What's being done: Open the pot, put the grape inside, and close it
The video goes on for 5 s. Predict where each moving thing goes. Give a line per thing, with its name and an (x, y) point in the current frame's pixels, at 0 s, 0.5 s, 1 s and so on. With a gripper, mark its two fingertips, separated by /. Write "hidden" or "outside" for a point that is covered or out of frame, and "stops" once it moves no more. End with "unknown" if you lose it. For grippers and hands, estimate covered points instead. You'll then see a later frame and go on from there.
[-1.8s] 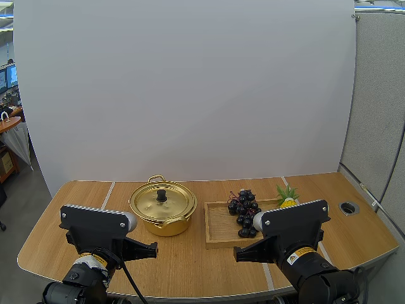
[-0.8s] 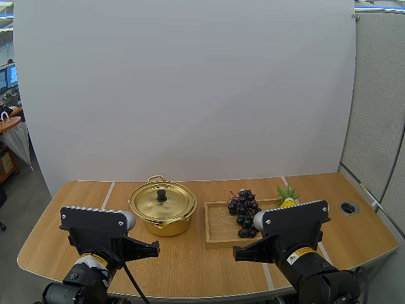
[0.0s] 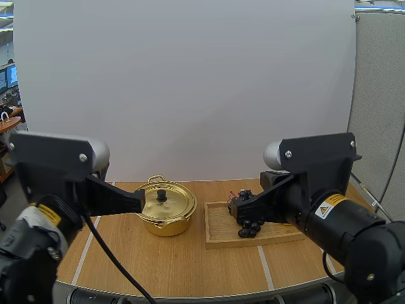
gold pot lid with black knob: (162, 201) (162, 201) (162, 201) (162, 201) (162, 201) (162, 201) (162, 201) (162, 201) (159, 176) (157, 158) hidden
robot's left gripper: (106, 162)/(106, 162) (113, 151)/(113, 151) (128, 134)/(128, 134) (126, 142)/(137, 143) (135, 145)/(162, 157) (153, 168)/(173, 181) (156, 181)/(174, 193) (156, 188)/(174, 200) (161, 187)/(168, 192) (149, 97)/(158, 102) outside
robot's right gripper: (263, 180)/(263, 180) (260, 174)/(260, 174) (250, 166)/(251, 166) (237, 171)/(264, 170) (235, 171)/(267, 170) stops

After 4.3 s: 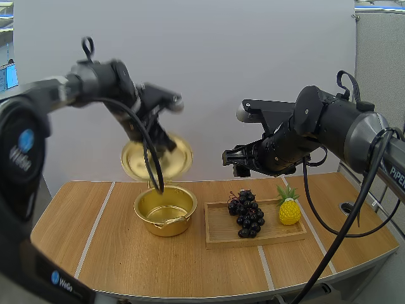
bunch of dark grapes: (246, 213) (246, 213) (246, 213) (246, 213) (246, 213) (245, 213) (243, 213) (248, 206) (230, 175) (171, 169) (170, 194)
robot's left gripper: (156, 140)/(164, 145) (138, 38)/(150, 43) outside stops
robot's right gripper: (235, 171)/(267, 170) (235, 171)/(267, 170) (233, 170)/(264, 170) (232, 189)/(259, 189) (232, 200)/(258, 199) (231, 209)/(255, 207) (233, 212)/(252, 211) (235, 208)/(251, 207) (216, 155)/(232, 152) (151, 155)/(167, 151) (151, 186)/(164, 181)

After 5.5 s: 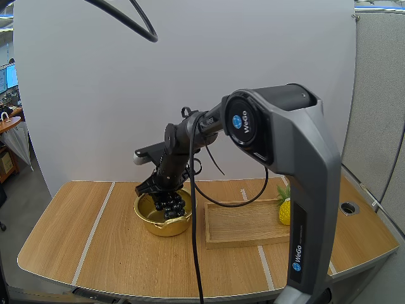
gold pot lid with black knob: hidden hidden hidden hidden hidden hidden hidden hidden hidden (137, 61) (150, 147)
robot's left gripper: outside outside outside outside outside outside outside outside outside (132, 46)/(143, 51) (150, 136)/(158, 141)
robot's right gripper: (154, 202)/(166, 197) (156, 212)/(168, 207) (150, 212)/(171, 203) (144, 180)/(168, 172) (158, 177)/(186, 166) (192, 195)/(224, 177) (223, 202)/(234, 195) (230, 199)/(230, 199) (231, 203)/(231, 203) stops

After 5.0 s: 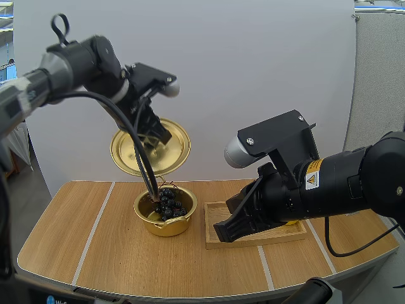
gold pot lid with black knob: (150, 147) (161, 175) (164, 189) (165, 197) (165, 199) stops
robot's left gripper: (150, 136)/(158, 141) (157, 150)/(165, 156) (163, 178)/(170, 183) (167, 187)/(173, 192) (167, 193)/(174, 197) (163, 193)/(180, 204) (156, 124)/(178, 140) (130, 71)/(163, 95) (88, 53)/(138, 86) (117, 160)/(118, 160) (111, 143)/(111, 143)
robot's right gripper: (232, 205)/(232, 205) (233, 206)/(233, 206) (234, 206)/(235, 206) (237, 205)/(237, 205) (237, 205)/(237, 205) (237, 205)/(237, 205) (239, 204)/(239, 204) (253, 195)/(253, 195) (269, 182)/(269, 182) (282, 141)/(282, 141) (273, 162)/(273, 162)

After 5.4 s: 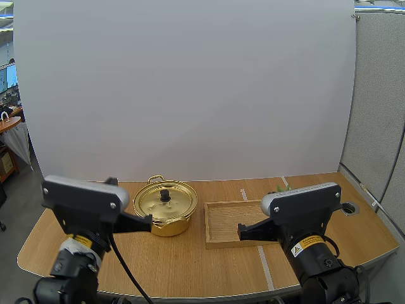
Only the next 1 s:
robot's left gripper: (114, 184)/(115, 184) (123, 207)/(123, 207) (120, 224)/(120, 224)
robot's right gripper: (272, 198)/(273, 198) (271, 216)/(271, 216) (272, 231)/(272, 231)

